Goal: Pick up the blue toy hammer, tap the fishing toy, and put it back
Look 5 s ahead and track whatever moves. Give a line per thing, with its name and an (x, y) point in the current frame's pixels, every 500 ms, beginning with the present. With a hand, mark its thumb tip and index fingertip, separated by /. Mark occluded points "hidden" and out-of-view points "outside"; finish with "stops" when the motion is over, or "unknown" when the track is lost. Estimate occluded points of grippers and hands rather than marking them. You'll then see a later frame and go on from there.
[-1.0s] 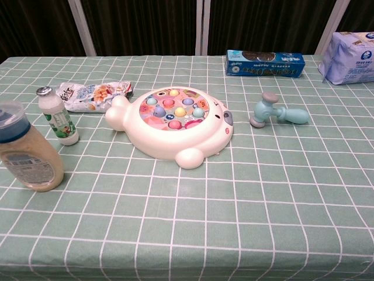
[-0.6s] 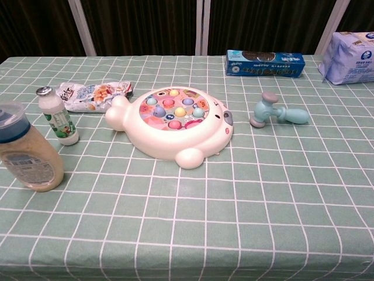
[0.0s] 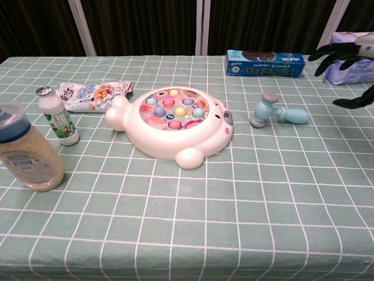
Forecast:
blue toy hammer: (276, 112) (276, 112) (276, 112) (276, 113) (276, 113) (276, 107) (267, 77) (215, 85) (207, 92) (191, 91) (179, 88)
right robot hand: (334, 102)/(309, 59) (282, 115)/(265, 93) (277, 118)/(267, 97) (276, 117)/(270, 101) (275, 116)/(272, 105) (275, 109)/(272, 100) (266, 81)/(259, 63) (212, 88)/(200, 74) (205, 95)/(193, 80) (189, 93)/(175, 79) (176, 90)/(164, 75)

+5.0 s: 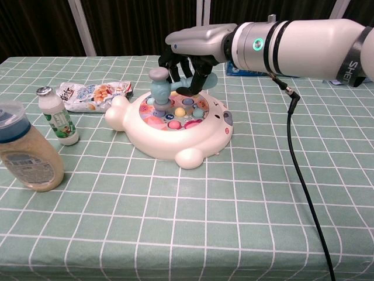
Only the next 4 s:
blue toy hammer: (179, 88) (186, 78) (259, 80) (270, 106) (269, 115) (268, 113) (266, 109) stops
right robot hand: (176, 90)/(164, 75) (183, 83)/(171, 66) (255, 85)/(248, 68) (267, 110)/(261, 95) (268, 122)/(258, 104) (269, 118)/(257, 102) (264, 117)/(252, 97) (274, 116)/(256, 84) (289, 114)/(264, 61)

